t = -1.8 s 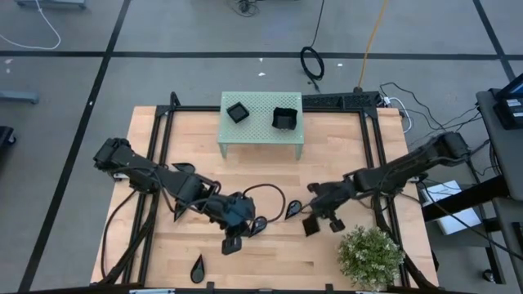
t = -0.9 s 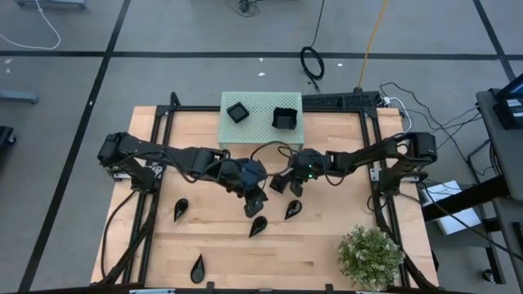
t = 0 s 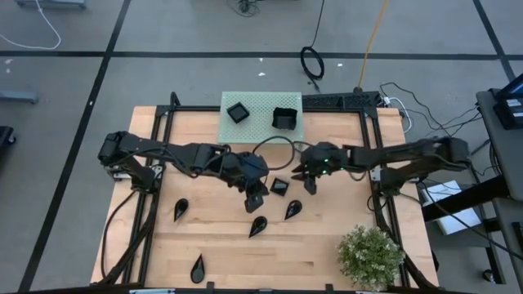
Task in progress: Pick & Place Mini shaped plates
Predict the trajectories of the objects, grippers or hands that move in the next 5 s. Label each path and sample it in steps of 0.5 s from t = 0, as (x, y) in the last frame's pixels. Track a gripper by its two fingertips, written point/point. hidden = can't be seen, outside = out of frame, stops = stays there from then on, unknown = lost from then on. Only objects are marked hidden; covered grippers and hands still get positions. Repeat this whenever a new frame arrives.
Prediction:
black square mini plate: (279, 187) (279, 187) (279, 187) hidden hidden hidden hidden hidden (273, 149) hidden hidden
robot's left gripper: (268, 191)/(269, 193) (268, 183)/(269, 185) (277, 187)/(277, 190) (277, 198)/(276, 201) (279, 189)/(277, 199) (278, 185)/(276, 195) (275, 185)/(274, 192) (277, 190)/(277, 190) (273, 157)/(273, 158) (249, 122)/(249, 122) (242, 116)/(242, 116)
robot's right gripper: (290, 178)/(291, 173) (315, 156)/(317, 150) (327, 147)/(329, 141) stops

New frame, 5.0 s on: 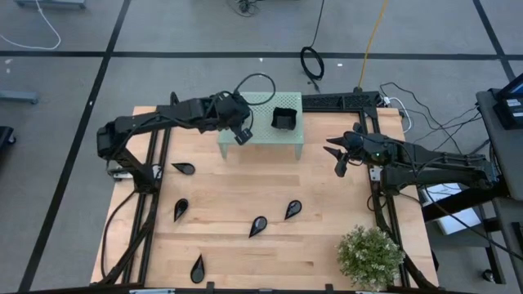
robot's left gripper: (242, 116)/(242, 116) (241, 116)/(241, 116) (239, 113)/(240, 113) (241, 116)/(241, 116) (242, 115)/(246, 121) (218, 151)/(224, 157) (238, 205)/(243, 210) (255, 223)/(260, 226) (262, 219)/(267, 223) (254, 221)/(260, 224) (251, 221)/(258, 224)

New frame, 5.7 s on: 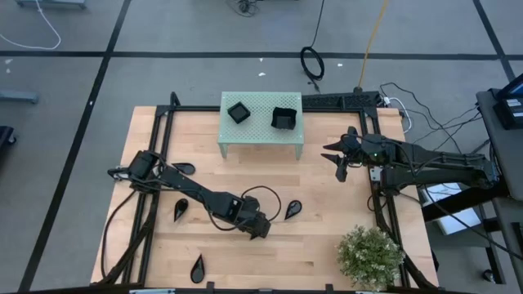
black teardrop mini plate: (258, 228) (269, 192) (268, 145) (254, 130) (260, 127) (259, 127) stops
robot's left gripper: (254, 228)/(255, 228) (267, 191)/(267, 191) (265, 141)/(265, 141) (248, 131)/(248, 131) (253, 127)/(254, 127) stops
robot's right gripper: (321, 154)/(323, 148) (321, 154)/(323, 148) (322, 154)/(323, 148) (323, 149)/(325, 143) (324, 146)/(326, 140) (337, 130)/(341, 124) (343, 133)/(346, 126) stops

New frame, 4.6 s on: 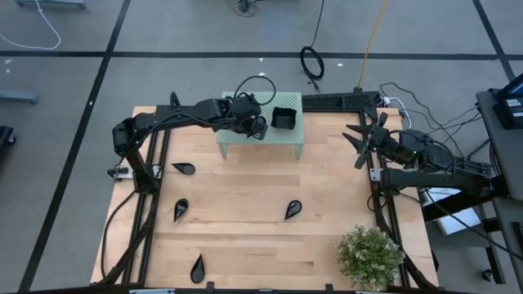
black teardrop mini plate: (181, 209) (181, 209) (181, 209) (181, 209) (181, 209) (181, 209) (181, 209) (179, 212) (187, 210) (189, 209) (192, 207)
robot's left gripper: (252, 125)/(252, 125) (249, 126)/(250, 127) (248, 124)/(250, 125) (243, 124)/(249, 127) (199, 155)/(206, 158) (176, 189)/(181, 195) (171, 205)/(178, 208) (172, 212)/(179, 214) (177, 212)/(184, 214) (178, 204)/(185, 206) (185, 203)/(188, 204)

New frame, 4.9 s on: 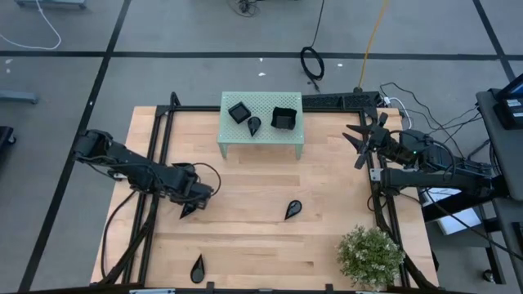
black teardrop mini plate: (189, 208) (203, 201) (228, 156) (241, 138) (255, 119) (256, 119) (257, 119) (256, 121) stops
robot's left gripper: (184, 203)/(189, 205) (197, 198)/(197, 198) (225, 153)/(225, 153) (248, 121)/(248, 121) (252, 112)/(252, 112) (253, 112)/(253, 112) (256, 112)/(256, 112) (250, 115)/(251, 116) stops

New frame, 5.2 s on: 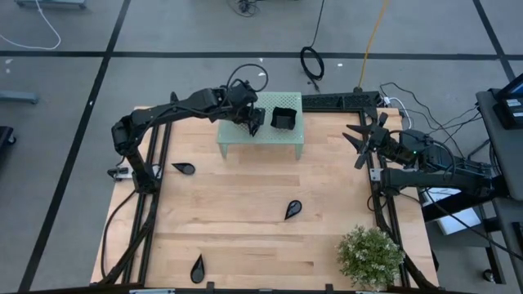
black teardrop mini plate: (185, 168) (185, 168) (185, 168) (185, 168) (185, 168) hidden hidden (185, 168) (185, 168) (187, 173) (191, 181)
robot's left gripper: (249, 115)/(250, 115) (249, 116)/(251, 116) (247, 117)/(250, 118) (205, 141)/(208, 142) (186, 164)/(187, 167) (185, 164)/(187, 166) (182, 174)/(183, 178) (187, 173)/(190, 182) (189, 171)/(195, 177) (194, 176)/(200, 182) (207, 189)/(211, 194)

